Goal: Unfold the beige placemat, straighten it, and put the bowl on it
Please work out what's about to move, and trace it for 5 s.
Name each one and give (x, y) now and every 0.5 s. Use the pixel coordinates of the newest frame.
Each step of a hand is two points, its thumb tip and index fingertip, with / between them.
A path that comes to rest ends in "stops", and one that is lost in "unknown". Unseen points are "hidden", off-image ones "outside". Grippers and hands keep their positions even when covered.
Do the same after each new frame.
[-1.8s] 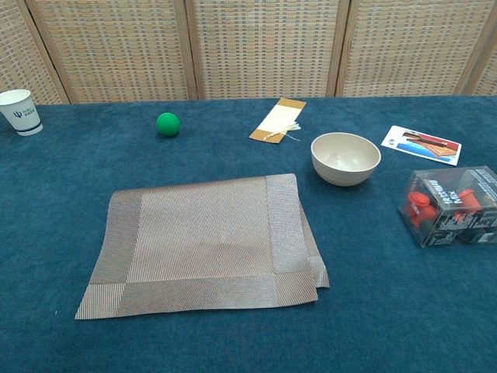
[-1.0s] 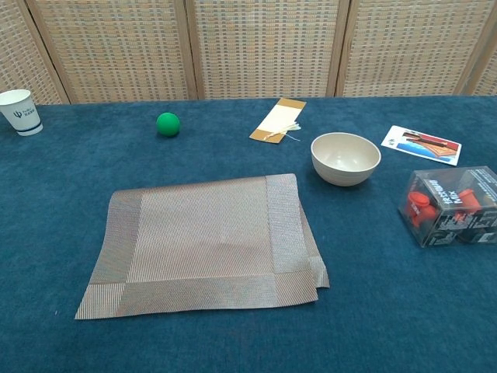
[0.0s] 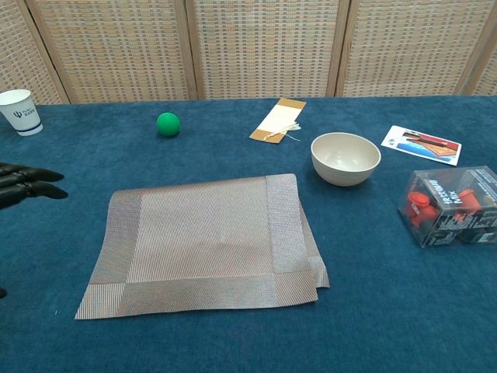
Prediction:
beige woven placemat: (207, 248) (207, 248) (207, 247) (209, 245) (211, 243) (211, 243) (213, 244) (213, 243) (206, 228) (200, 188) (201, 197)
left robot hand: (3, 293)/(65, 195) (45, 311)/(108, 216) (74, 320)/(136, 233) (88, 318)/(145, 246) (97, 305)/(141, 256) (104, 290)/(132, 263) (112, 270)/(119, 267) (111, 242)/(119, 239) (111, 141)/(119, 127) (115, 79)/(120, 59) (112, 99)/(122, 39)

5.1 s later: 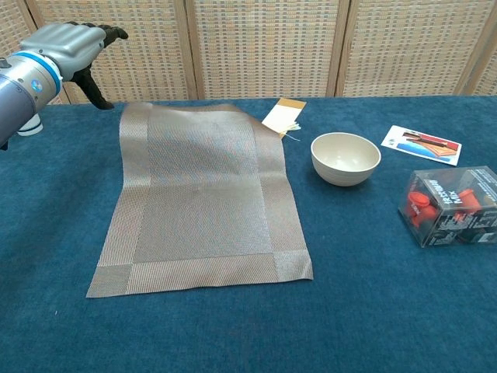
left robot hand: (111, 106)/(123, 37) (86, 106)/(99, 23) outside outside outside outside outside outside outside outside outside
right robot hand: outside outside outside outside (442, 215)/(390, 127) (354, 265)/(303, 162) (330, 284)/(284, 187) (313, 293)/(272, 205) (301, 293)/(267, 214) (291, 282)/(262, 214) (285, 265)/(262, 218)

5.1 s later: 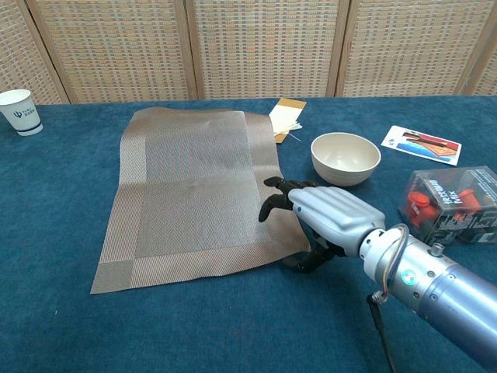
beige woven placemat: (198, 197) (198, 196) (195, 194) (196, 194) (204, 205) (231, 224) (277, 238) (292, 237) (312, 230) (357, 227) (370, 226)
cream bowl: (346, 159) (346, 159) (346, 159) (346, 159) (346, 159) (346, 159) (348, 157) (351, 154) (356, 151) (370, 145) (368, 145)
right robot hand: (284, 261)/(262, 219) (282, 251)/(272, 224) (278, 238)/(273, 225) (281, 234)/(278, 227) (305, 230)/(302, 224) (361, 224)/(357, 219) (415, 204)/(408, 198) (431, 175)/(423, 170) (446, 153)/(438, 147) (481, 138)/(472, 125) (495, 148)/(478, 107)

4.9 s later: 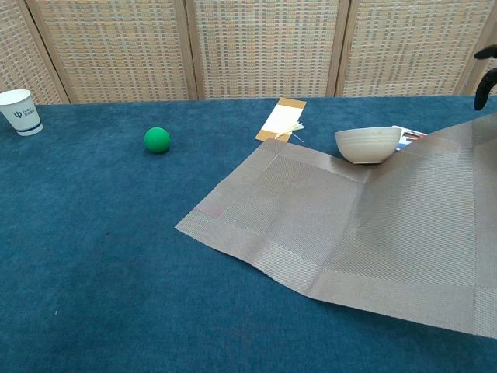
left robot hand: outside outside outside (55, 186)/(92, 94) (98, 195)/(140, 114) (149, 216)/(197, 145) (167, 232)/(217, 165) (173, 234)/(228, 172) (190, 216)/(234, 172) (197, 212)/(233, 179) (201, 202)/(221, 185)

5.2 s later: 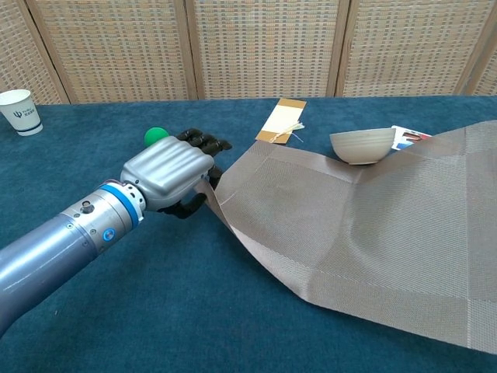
beige woven placemat: (377, 232) (358, 243) (315, 249) (276, 255) (271, 264) (269, 269) (260, 272) (256, 275) stops
left robot hand: (203, 197)/(215, 187) (178, 204)/(188, 198) (139, 215)/(146, 212) (107, 238)/(114, 235) (100, 282)/(110, 277) (86, 305)/(110, 287) (61, 304)/(113, 243) (33, 218)/(68, 133) (3, 123)/(0, 54) outside outside
right robot hand: outside outside outside outside outside outside outside outside outside (450, 179)/(423, 116) (381, 173)/(360, 128)

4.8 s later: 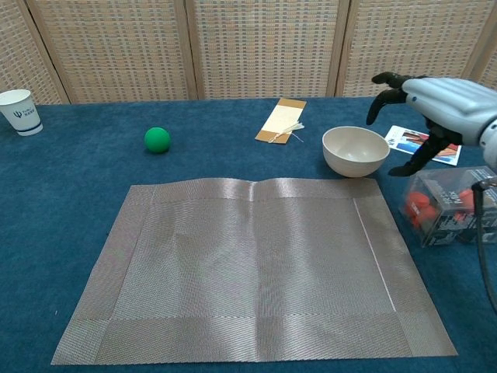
cream bowl: (356, 152) (356, 152) (356, 152) (356, 152) (356, 154) (356, 151) (344, 159) (333, 185) (305, 218) (273, 239) (280, 243)
left robot hand: outside outside outside outside outside outside outside outside (1, 118)/(0, 51) (2, 123)/(0, 54) (7, 127)/(0, 58)
right robot hand: (391, 173)/(369, 122) (364, 173)/(347, 136) (361, 170)/(347, 145) (358, 180)/(348, 158) (358, 183)/(354, 164) (357, 179)/(360, 161) (357, 190)/(360, 174) (348, 221)/(352, 204) (324, 260)/(327, 243) (302, 274)/(300, 253) (344, 268)/(316, 221)

